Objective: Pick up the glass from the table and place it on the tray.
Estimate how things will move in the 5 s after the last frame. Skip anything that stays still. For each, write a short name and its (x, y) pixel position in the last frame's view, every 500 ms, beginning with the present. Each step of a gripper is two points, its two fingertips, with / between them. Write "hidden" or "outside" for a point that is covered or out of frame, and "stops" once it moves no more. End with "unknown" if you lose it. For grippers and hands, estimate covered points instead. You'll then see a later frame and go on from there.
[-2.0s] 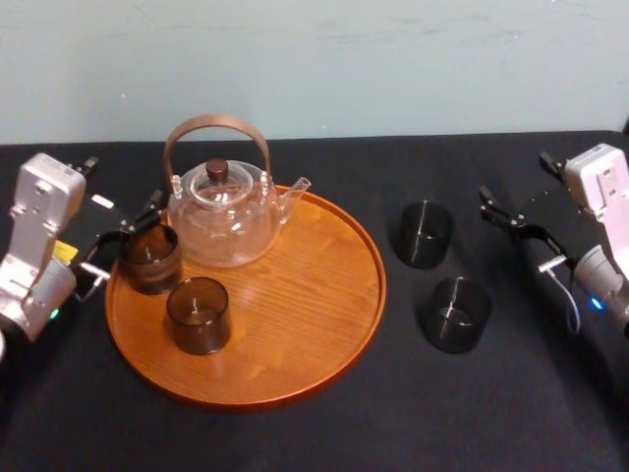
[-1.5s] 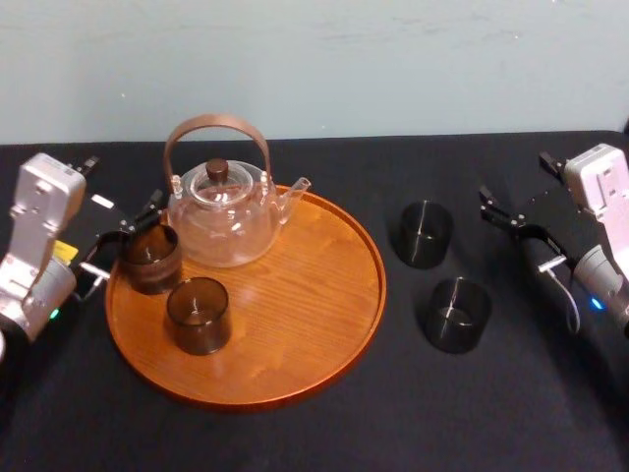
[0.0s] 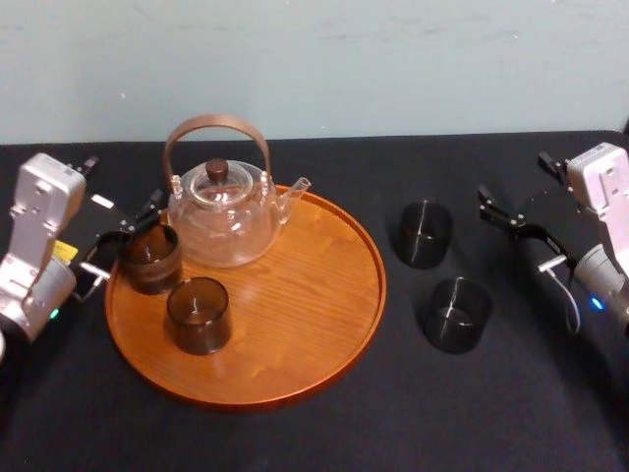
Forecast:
robot's right gripper: (485, 186)/(540, 157) (489, 189)/(545, 162) (493, 211)/(546, 182) (493, 252)/(540, 217) (488, 287)/(528, 244) (483, 311)/(519, 264) (479, 324)/(513, 277) (475, 336)/(509, 292) (470, 335)/(504, 293) (453, 329)/(487, 287) (439, 323)/(472, 280)

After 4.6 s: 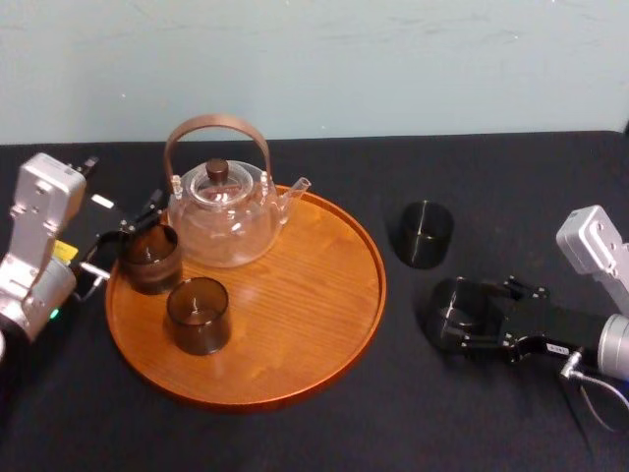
dark tinted glass: (457, 315) (457, 315) (457, 315) (457, 315) (455, 308) (431, 282) (379, 271) (341, 278) (327, 294) (312, 311) (304, 321)
robot's right gripper: (451, 328)/(484, 286) (437, 321)/(470, 279) (438, 320)/(470, 280) (439, 319)/(469, 281) (438, 315)/(468, 276) (411, 291)/(440, 250) (361, 275)/(388, 231) (312, 287)/(337, 240) (289, 311)/(312, 263) (284, 327)/(307, 279) (286, 333)/(308, 286)

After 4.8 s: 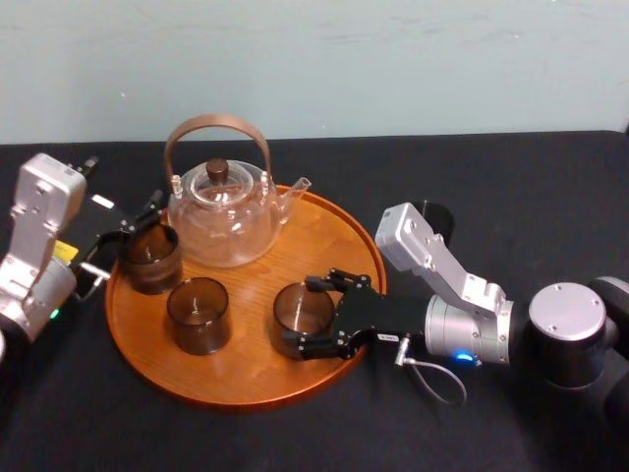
robot's right gripper: (285, 331)/(307, 284) (287, 339)/(312, 287) (287, 338)/(312, 286) (294, 335)/(318, 283) (325, 336)/(349, 281) (377, 319)/(404, 267) (418, 278)/(454, 237) (450, 261)/(492, 230) (446, 260)/(489, 233) (431, 254)/(473, 228) (406, 245)/(447, 218)

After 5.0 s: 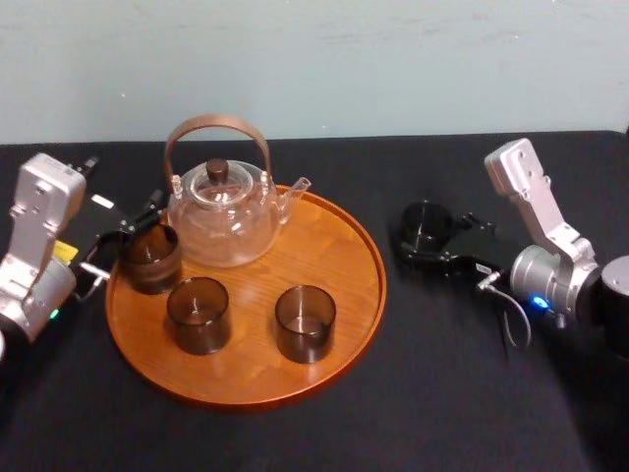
dark tinted glass: (425, 234) (425, 234) (425, 234) (425, 234) (425, 229) (411, 214) (374, 211) (345, 229) (341, 247) (338, 253) (335, 258)
robot's right gripper: (406, 245)/(447, 218) (402, 243)/(443, 217) (402, 241)/(443, 215) (404, 240)/(441, 216) (404, 239)/(441, 215) (396, 220)/(431, 191) (354, 224)/(386, 189) (327, 242)/(357, 205) (322, 260)/(352, 224) (319, 267)/(349, 231) (319, 267)/(350, 232)

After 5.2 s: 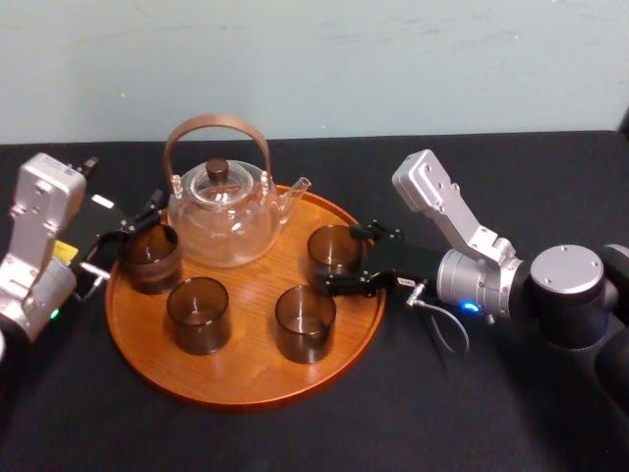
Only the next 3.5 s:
robot's right gripper: (318, 269)/(351, 230) (318, 269)/(351, 230) (335, 266)/(368, 227) (375, 264)/(408, 224) (424, 217)/(468, 184) (451, 202)/(502, 174) (445, 220)/(495, 194) (445, 220)/(495, 194)

